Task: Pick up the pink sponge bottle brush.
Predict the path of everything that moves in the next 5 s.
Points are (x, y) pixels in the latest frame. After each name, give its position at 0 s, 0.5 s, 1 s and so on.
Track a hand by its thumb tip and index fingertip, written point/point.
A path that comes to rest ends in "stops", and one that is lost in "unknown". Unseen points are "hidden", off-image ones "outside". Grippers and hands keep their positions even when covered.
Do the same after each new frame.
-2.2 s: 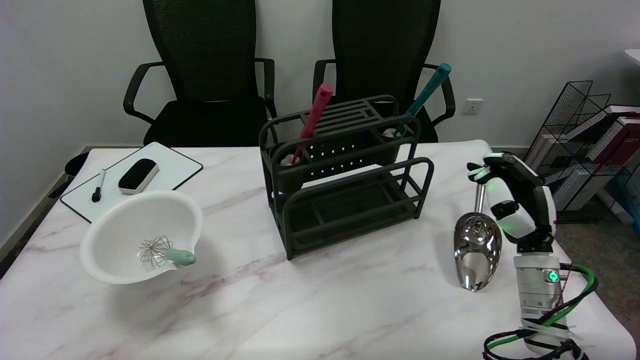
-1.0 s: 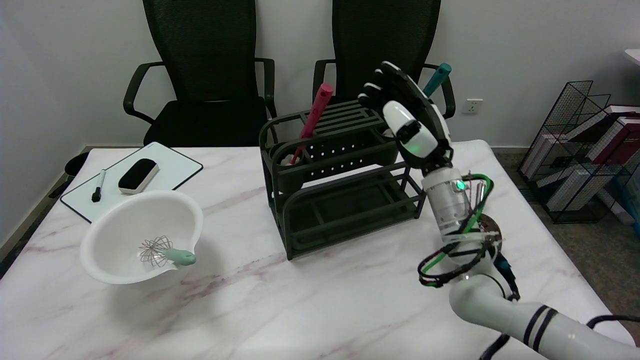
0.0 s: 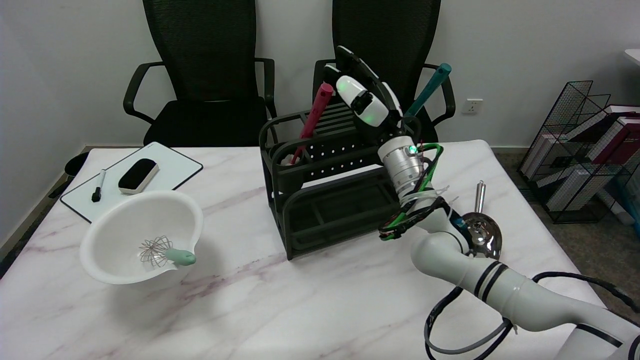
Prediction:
five-fingered robot hand: (340, 79)/(338, 47) (321, 78)/(316, 49) (310, 83)/(311, 49) (301, 87)/(303, 54) (296, 89)/(297, 58) (295, 90)/(292, 62) (295, 90)/(289, 69) (293, 92)/(286, 70) (288, 94)/(283, 65) (283, 100)/(281, 63) (276, 110)/(281, 68)

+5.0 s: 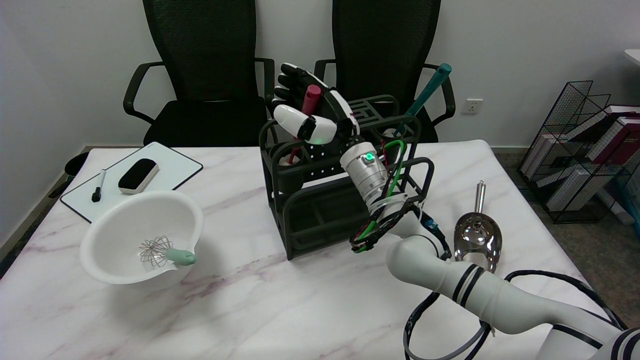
pink sponge bottle brush: (299, 134) (299, 135) (299, 135) (297, 133) (291, 132) (285, 136) (282, 136) (280, 135) (281, 134) (282, 131) (283, 127)
five-fingered robot hand: (276, 110)/(282, 66) (273, 107)/(275, 86) (271, 100)/(273, 94) (267, 88)/(265, 85) (251, 86)/(252, 80) (237, 90)/(245, 82) (232, 85)/(248, 84) (232, 76)/(250, 84) (235, 69)/(252, 85) (237, 64)/(255, 82) (237, 57)/(256, 75)

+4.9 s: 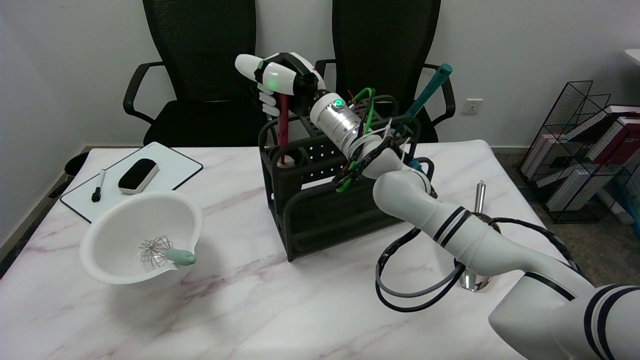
pink sponge bottle brush: (284, 129) (278, 115) (281, 107) (294, 105) (301, 78) (308, 71) (314, 92) (337, 144) (374, 174) (388, 182) (374, 159)
five-fingered robot hand: (238, 60)/(257, 77) (229, 40)/(251, 60) (232, 28)/(254, 50) (250, 29)/(273, 51) (276, 11)/(293, 19) (301, 0)/(313, 4) (322, 0)/(332, 15) (353, 52)/(363, 87) (414, 115)/(416, 151) (446, 136)/(440, 169) (441, 102)/(433, 136)

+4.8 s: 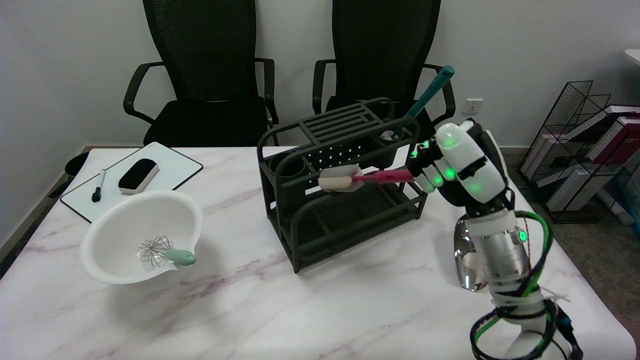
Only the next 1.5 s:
pink sponge bottle brush: (383, 177) (360, 133) (358, 134) (378, 162)
five-fingered robot hand: (445, 128)/(439, 162) (436, 64)/(423, 97) (438, 56)/(423, 91) (451, 98)/(444, 137)

